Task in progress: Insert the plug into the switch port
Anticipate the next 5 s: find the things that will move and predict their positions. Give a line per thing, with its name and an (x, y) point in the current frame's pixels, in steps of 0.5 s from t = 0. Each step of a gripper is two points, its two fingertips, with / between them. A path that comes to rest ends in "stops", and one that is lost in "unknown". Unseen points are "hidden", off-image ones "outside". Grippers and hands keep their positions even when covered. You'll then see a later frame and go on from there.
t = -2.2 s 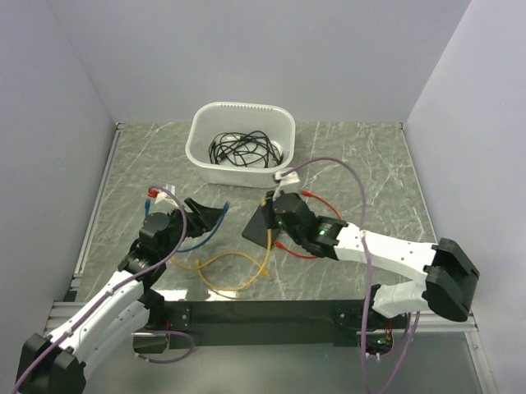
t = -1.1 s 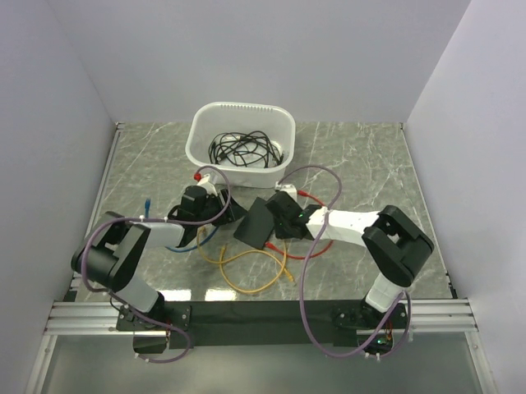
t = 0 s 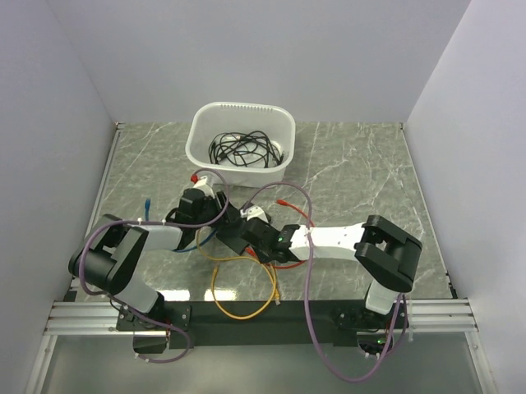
yellow ethernet cable: (247, 286) (247, 286) (247, 286) (247, 286) (248, 286) (248, 286) (250, 285) (253, 285) (256, 284) stops
robot's right gripper: (263, 253)/(265, 252) (260, 252)/(262, 251) (258, 252)/(259, 250) (258, 251)/(260, 250) (257, 251)/(259, 249) (257, 250)/(259, 248) (261, 249)/(263, 247) (260, 248)/(262, 246) (262, 245)/(264, 244) (261, 245)/(262, 244) (257, 242)/(259, 241)

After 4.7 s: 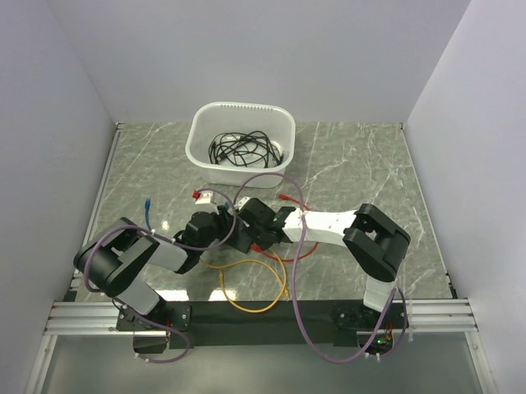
yellow ethernet cable: (241, 263) (239, 263) (238, 263) (238, 263) (238, 263) (237, 261) (236, 258) (235, 256) (234, 254) stops
robot's left gripper: (231, 220)/(239, 220) (219, 222)/(235, 220) (210, 207)/(229, 203) (196, 228)/(216, 221) (200, 236)/(213, 231) (206, 236)/(207, 236) (205, 226)/(205, 226) (203, 226)/(203, 226) (203, 228)/(203, 228) (206, 228)/(206, 228) (209, 228)/(209, 228)
robot's right gripper: (260, 244)/(262, 242) (246, 238)/(252, 234) (242, 221)/(252, 216) (244, 231)/(255, 225) (244, 232)/(255, 227) (238, 237)/(248, 232) (200, 223)/(211, 220) (197, 227)/(207, 225) (200, 219)/(213, 218) (207, 207)/(220, 207) (208, 215)/(220, 215)

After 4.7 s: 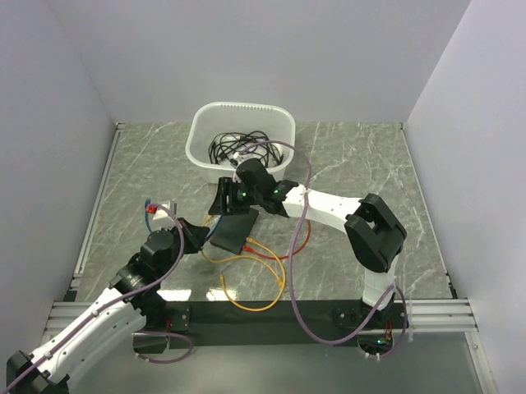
yellow ethernet cable: (233, 252) (234, 251) (235, 250) (238, 251) (242, 254) (243, 255) (242, 256) stops
robot's left gripper: (207, 228)/(207, 228) (210, 227)/(210, 227) (213, 228)/(213, 228) (213, 227)/(231, 227) (193, 222)/(215, 217) (190, 220)/(208, 213) (196, 220)/(210, 215) (201, 220)/(210, 217) (207, 218)/(210, 217) (205, 221)/(208, 220) (208, 216)/(211, 215)
robot's right gripper: (209, 213)/(222, 213) (205, 219)/(218, 219) (207, 218)/(209, 218) (207, 219)/(207, 219) (217, 220)/(217, 220) (215, 228)/(216, 228) (210, 238)/(210, 238) (210, 233)/(210, 233) (211, 232)/(211, 232) (212, 230)/(221, 223) (208, 238)/(218, 229)

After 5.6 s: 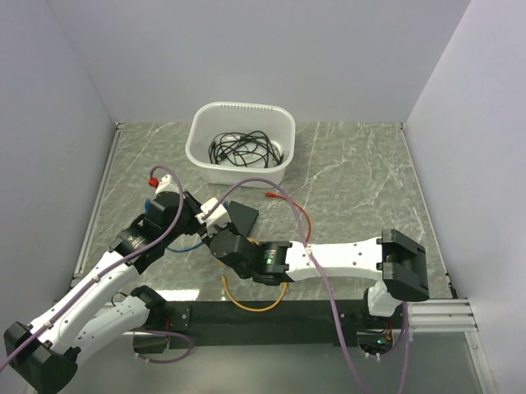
yellow ethernet cable: (237, 254) (237, 254) (237, 254) (234, 254) (233, 254) (235, 255) (237, 255) (250, 256) (258, 265) stops
robot's left gripper: (211, 214)/(214, 213) (211, 214)/(214, 213) (210, 213)/(212, 212) (209, 211)/(219, 206) (193, 211)/(207, 204) (179, 212)/(194, 203) (175, 212)/(189, 203) (175, 210)/(188, 203) (212, 206)/(220, 206) (220, 211)/(225, 211) (224, 212)/(228, 212)
robot's right gripper: (209, 231)/(217, 224) (211, 225)/(215, 223) (211, 224)/(213, 223) (223, 231)/(223, 231) (205, 232)/(221, 223) (193, 244)/(210, 236) (198, 241)/(202, 240) (215, 244)/(215, 244) (235, 273)/(235, 273) (238, 272)/(238, 272) (235, 268)/(235, 268)

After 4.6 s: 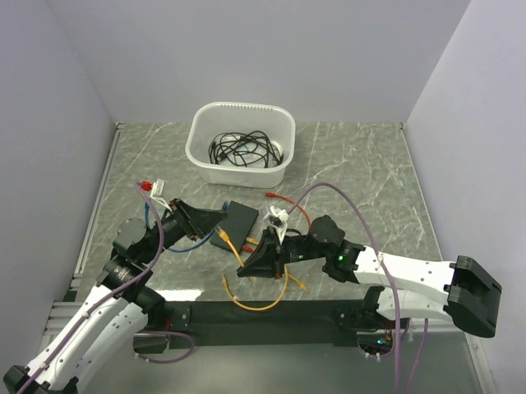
yellow ethernet cable: (259, 265) (258, 264) (254, 262) (243, 262) (242, 262) (242, 262) (242, 262) (243, 261) (275, 256) (308, 251) (329, 247)
robot's left gripper: (222, 212)/(227, 212) (225, 212)/(227, 213) (226, 212)/(226, 213) (221, 213)/(222, 213) (220, 214)/(221, 214) (219, 214)/(221, 213) (219, 214)/(220, 214) (211, 216)/(222, 211) (207, 212)/(219, 206) stops
robot's right gripper: (237, 271)/(237, 271) (234, 265)/(234, 265) (234, 265)/(234, 265) (239, 236)/(249, 223) (220, 234)/(229, 224) (216, 229)/(222, 222) (215, 228)/(218, 225) (220, 226)/(220, 226) (309, 187)/(309, 186) (319, 188)/(319, 188) (286, 228)/(286, 228)

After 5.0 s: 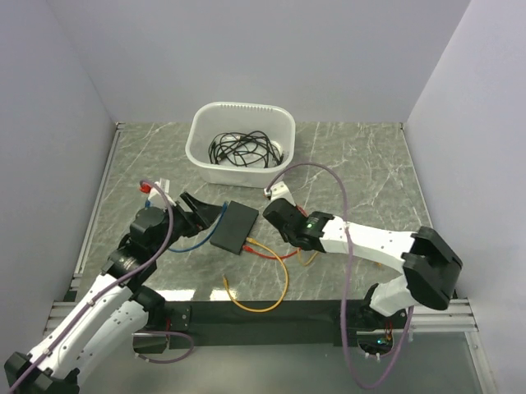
yellow ethernet cable: (261, 283) (260, 283) (260, 284) (257, 284) (249, 286) (249, 286) (247, 286) (246, 287) (238, 288) (233, 287) (233, 287)
yellow ethernet cable: (330, 247) (319, 249) (309, 251) (300, 252) (296, 254) (296, 253) (296, 251) (294, 252) stops
red ethernet cable: (287, 230) (287, 230) (286, 230) (285, 232) (282, 236) (282, 236) (281, 237) (280, 238) (277, 242) stops
blue ethernet cable: (184, 232) (184, 232) (184, 232) (184, 231) (186, 226) (186, 226) (186, 225) (187, 223) (189, 218) stops
robot's left gripper: (207, 214)/(221, 207) (206, 211)/(220, 202) (211, 213)/(224, 206) (220, 216)/(232, 211) (222, 214)/(233, 210) stops
robot's right gripper: (290, 226)/(291, 226) (267, 229)/(268, 229) (261, 231)/(262, 231) (255, 237)/(256, 237) (252, 240)/(253, 240) (252, 242)/(253, 241) (252, 242)/(253, 241) (252, 241)/(252, 241) (249, 243)/(249, 242) stops

